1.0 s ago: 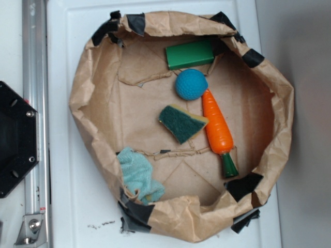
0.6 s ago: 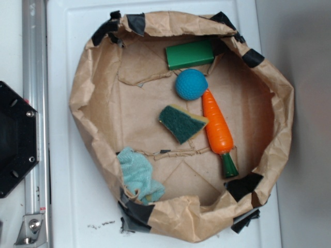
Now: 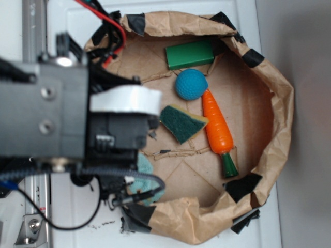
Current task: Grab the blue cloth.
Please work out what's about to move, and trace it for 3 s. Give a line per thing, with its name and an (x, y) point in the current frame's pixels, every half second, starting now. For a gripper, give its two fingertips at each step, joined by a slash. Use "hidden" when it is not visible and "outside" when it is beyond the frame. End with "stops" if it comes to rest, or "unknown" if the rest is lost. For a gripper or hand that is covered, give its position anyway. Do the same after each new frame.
light blue cloth: (139, 175) (139, 169) (140, 167) (140, 167) (138, 168) (128, 155) (118, 142)
black robot gripper: (109, 93)/(112, 169) (147, 76)/(155, 151) (157, 49)/(177, 119) (143, 103)/(160, 172) (136, 132)/(150, 191) (128, 141)/(136, 176) (121, 150)/(123, 160)

